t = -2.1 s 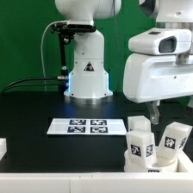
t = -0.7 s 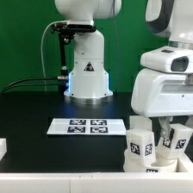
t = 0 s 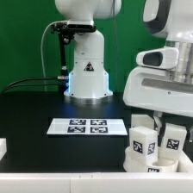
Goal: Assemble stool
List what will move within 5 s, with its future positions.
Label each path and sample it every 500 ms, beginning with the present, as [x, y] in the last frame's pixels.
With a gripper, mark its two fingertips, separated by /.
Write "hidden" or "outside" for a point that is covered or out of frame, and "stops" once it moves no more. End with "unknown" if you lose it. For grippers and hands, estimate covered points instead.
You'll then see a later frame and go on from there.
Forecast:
white tagged stool leg: [173, 144] [172, 144] [170, 145] [168, 146] [166, 148] stops
white tagged stool leg: [144, 147] [147, 149] [148, 149] [141, 149] [135, 148] stops
white tagged stool leg: [143, 132] [142, 133] [143, 133] [148, 136] [152, 138] stops
gripper: [165, 136]/[184, 139] [164, 134]/[180, 140] [165, 134]/[175, 141] [166, 137]/[165, 141] [166, 138]/[163, 142] [172, 122]/[177, 127] [168, 114]/outside [158, 118]/outside [154, 119]/outside [161, 127]/[191, 125] [154, 127]/[183, 124]

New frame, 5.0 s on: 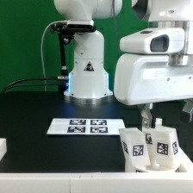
white tagged stool leg: [165, 148] [165, 148] [164, 148] [164, 148] [163, 148] [168, 147] [168, 148] [170, 149] [175, 151] [175, 151] [173, 150]
white tagged stool leg: [135, 148] [135, 148] [133, 148] [131, 147] [129, 147] [132, 146] [132, 146] [132, 145] [133, 147] stops
white tagged stool leg: [152, 138] [152, 138] [152, 138] [152, 138] [151, 138] [155, 138] [158, 138] [157, 138] [155, 138] [154, 138] [153, 138]
round white stool seat: [152, 167] [152, 167] [151, 167] [150, 167] [148, 167] [151, 167] stops
gripper: [154, 127]/[183, 124] [150, 129]/[180, 123] [165, 134]/[188, 127] [159, 138]/[182, 131] [159, 143]/[174, 139] [160, 140]/[179, 140] [159, 140]/[178, 144] [162, 138]/[176, 144] [169, 140]/[171, 146] [171, 140]/[167, 146] [175, 140]/[169, 146]

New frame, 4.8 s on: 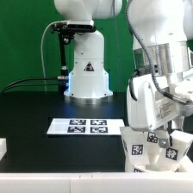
white tagged stool leg: [175, 151] [173, 150] [173, 150] [173, 150] [173, 150] [173, 150] [173, 150] [173, 150] [173, 150] [170, 150] [163, 152]
white tagged stool leg: [135, 148] [133, 147] [133, 147] [133, 147] [133, 147] [133, 147] [133, 147] [133, 147] [133, 147] [133, 138] [135, 137]
white tagged stool leg: [154, 138] [153, 138] [153, 138] [153, 138] [153, 138] [153, 138] [153, 138] [153, 138] [153, 138] [164, 138] [169, 139]
round white stool seat: [152, 167] [152, 167] [152, 167] [152, 167] [152, 167] [152, 167] [152, 167] [152, 167] [152, 167] [151, 163] [153, 164]
gripper: [176, 140]/[168, 146] [178, 136]/[172, 146] [172, 123]/[185, 133] [165, 122]/outside [159, 124]/outside [167, 127]/outside [166, 134]/[190, 128] [172, 150]/[186, 141] [171, 149]/[184, 142] [166, 146]/[181, 144] [154, 146]/[174, 147]

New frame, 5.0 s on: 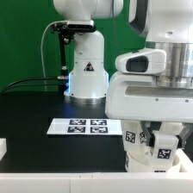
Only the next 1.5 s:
white tagged stool leg: [163, 152] [156, 152] [149, 152] [143, 152]
white tagged stool leg: [135, 137] [136, 136] [138, 135] [139, 134]
white tagged stool leg: [169, 139] [170, 141] [172, 143] [173, 145]
gripper: [154, 146]/[174, 147] [139, 146]/[157, 151] [131, 144]/[146, 151] [123, 135]/[150, 146]

